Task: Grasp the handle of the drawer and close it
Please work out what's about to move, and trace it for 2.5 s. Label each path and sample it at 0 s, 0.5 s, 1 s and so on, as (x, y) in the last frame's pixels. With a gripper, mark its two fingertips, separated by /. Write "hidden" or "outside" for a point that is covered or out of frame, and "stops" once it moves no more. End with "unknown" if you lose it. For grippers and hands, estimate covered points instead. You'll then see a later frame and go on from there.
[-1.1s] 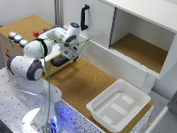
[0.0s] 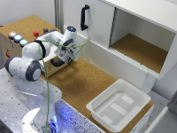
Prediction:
wooden drawer with black handle: (54, 59) (54, 59) (54, 59) (53, 58) (49, 55) (46, 53)
robot gripper: (58, 62)/(59, 63) (57, 62)/(59, 63) (57, 63)/(58, 64) (55, 62)/(57, 63) (52, 59)/(53, 61) (49, 57)/(50, 58)

